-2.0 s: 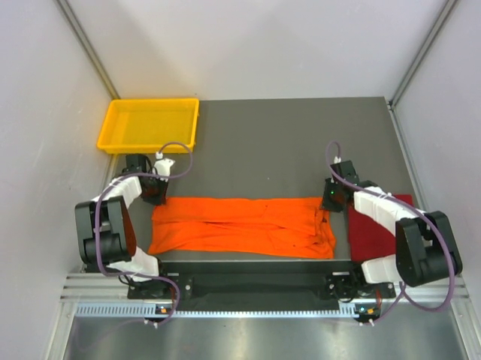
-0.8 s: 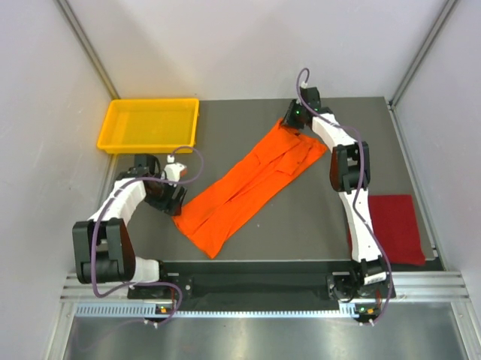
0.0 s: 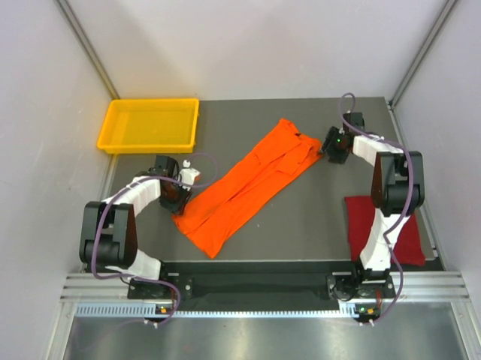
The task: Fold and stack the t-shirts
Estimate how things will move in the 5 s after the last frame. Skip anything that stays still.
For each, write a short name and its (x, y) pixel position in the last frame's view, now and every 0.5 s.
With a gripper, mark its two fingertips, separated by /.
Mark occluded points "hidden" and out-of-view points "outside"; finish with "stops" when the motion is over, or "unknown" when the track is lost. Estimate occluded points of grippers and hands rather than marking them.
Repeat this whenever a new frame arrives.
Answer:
orange t-shirt: (248, 187) (252, 184) (265, 181) (265, 182) (265, 182) (266, 185) (266, 188) (266, 188) (267, 188) (270, 174) (269, 164)
robot's left gripper: (178, 211)/(183, 215) (197, 219)/(197, 219) (237, 236)/(237, 240) (213, 226)/(218, 241) (216, 223)/(220, 238) (226, 232)/(226, 246) (232, 242)/(225, 254) (228, 247)/(220, 259) (233, 247)/(230, 251) (242, 218)/(242, 218) (247, 171)/(247, 171)
robot's right gripper: (318, 154)/(328, 160) (309, 138)/(309, 138) (292, 114)/(299, 121) (311, 144)/(324, 153) (282, 238)/(293, 241) (285, 257)/(285, 257) (289, 261)/(289, 261) (290, 261)/(290, 261) (290, 261)/(290, 261) (289, 226)/(289, 226) (291, 187)/(291, 187)

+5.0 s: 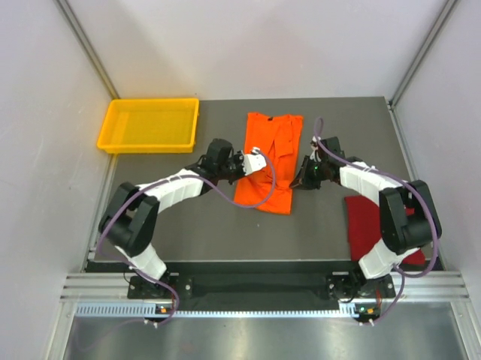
robot's left gripper: (247, 170)/(247, 170) (246, 160)/(249, 168) (229, 148)/(238, 160) (236, 160)/(246, 171) (240, 155)/(250, 166) (244, 154)/(252, 162) (246, 163)/(246, 163) (240, 161)/(243, 163) (229, 159)/(236, 169) (236, 189)/(239, 206) (240, 197)/(240, 197)
robot's right gripper: (291, 186)/(292, 186) (291, 177)/(299, 181) (301, 165)/(304, 165) (275, 183)/(276, 183) (286, 164)/(288, 164) (293, 168)/(298, 169) (296, 173)/(296, 173) (295, 172)/(299, 173) (293, 171)/(306, 175) (283, 203)/(294, 206) (285, 210)/(285, 210)

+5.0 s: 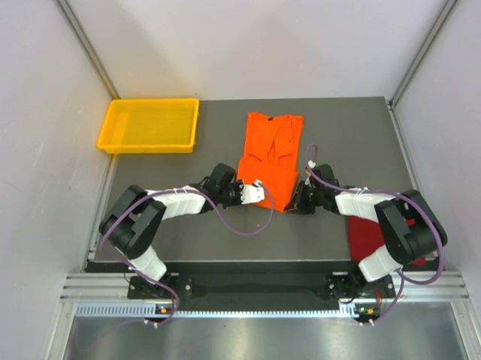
orange t-shirt: (270, 161) (265, 190) (264, 194) (265, 182) (266, 176) (267, 173) (268, 173) (268, 173) (269, 172) stops
robot's left gripper: (240, 197)/(240, 197) (226, 231)/(226, 231) (227, 209)/(227, 209) (242, 161)/(242, 161) (243, 150)/(243, 150) (246, 143)/(248, 145) (235, 137)/(245, 144) (243, 136)/(250, 141) (247, 139)/(255, 145) (234, 134)/(249, 144) (201, 152)/(220, 164)
robot's right gripper: (285, 210)/(285, 210) (284, 246)/(284, 246) (286, 228)/(286, 228) (294, 178)/(294, 178) (295, 163)/(295, 163) (298, 157)/(300, 158) (301, 153)/(312, 158) (295, 154)/(295, 154) (301, 154)/(301, 154) (303, 143)/(316, 149) (291, 177)/(306, 184)

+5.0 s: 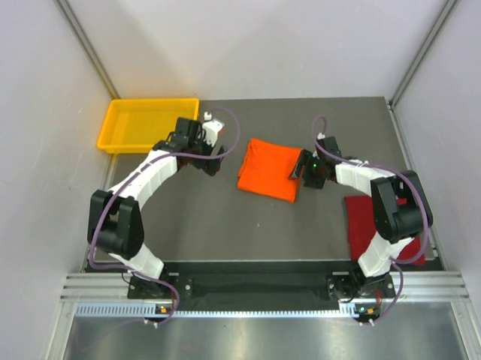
orange t-shirt: (271, 169) (275, 174) (294, 195) (307, 209) (308, 208) (313, 208) (326, 213) (338, 220) (354, 222) (367, 218) (368, 222)
robot's right gripper: (290, 178)/(304, 184) (295, 181)/(296, 181) (321, 209)/(321, 209) (331, 223)/(342, 226) (329, 213)/(340, 221) (334, 214)/(334, 214) (352, 214)/(352, 214) (362, 212)/(362, 212) (379, 212)/(380, 212) (391, 204)/(392, 204) (399, 210)/(399, 210)

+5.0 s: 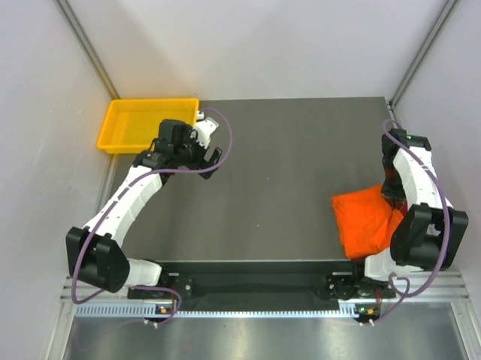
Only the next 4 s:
orange t-shirt: (368, 222) (368, 224) (376, 225) (393, 224) stops
folded dark red t-shirt: (384, 229) (385, 229) (388, 230) (400, 234) stops
robot's left gripper: (198, 152)/(218, 167) (199, 148)/(219, 165) (199, 148)/(218, 164) (199, 148)/(218, 164) (199, 148)/(218, 164) (197, 148)/(217, 164) (187, 163)/(208, 178) (167, 190)/(189, 202) (164, 193)/(187, 203)
robot's right gripper: (399, 211)/(400, 211) (397, 218)/(397, 218) (406, 222)/(406, 222) (425, 227)/(425, 227) (427, 226)/(452, 233) (418, 192)/(437, 206) (368, 170)/(393, 185) (332, 183)/(358, 188) (327, 183)/(352, 185)

